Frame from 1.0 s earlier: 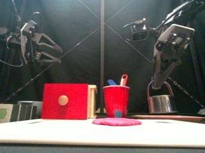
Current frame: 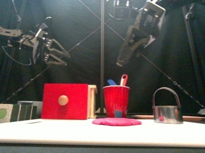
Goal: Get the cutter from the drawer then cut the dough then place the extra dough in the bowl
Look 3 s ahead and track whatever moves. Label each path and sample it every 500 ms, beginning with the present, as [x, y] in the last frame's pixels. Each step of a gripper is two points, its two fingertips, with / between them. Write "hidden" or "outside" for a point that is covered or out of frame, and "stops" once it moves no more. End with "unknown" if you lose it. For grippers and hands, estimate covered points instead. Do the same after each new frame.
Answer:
left gripper: [70, 57]/[66, 65] [79, 72]/[76, 75] [81, 80]/[75, 81] [82, 84]/[75, 85] [83, 86]/[76, 87] stops
right gripper: [121, 66]/[118, 64] [89, 69]/[87, 67] [69, 78]/[68, 76] [56, 88]/[58, 89] [54, 96]/[57, 97] [56, 105]/[58, 106] [57, 107]/[60, 108]

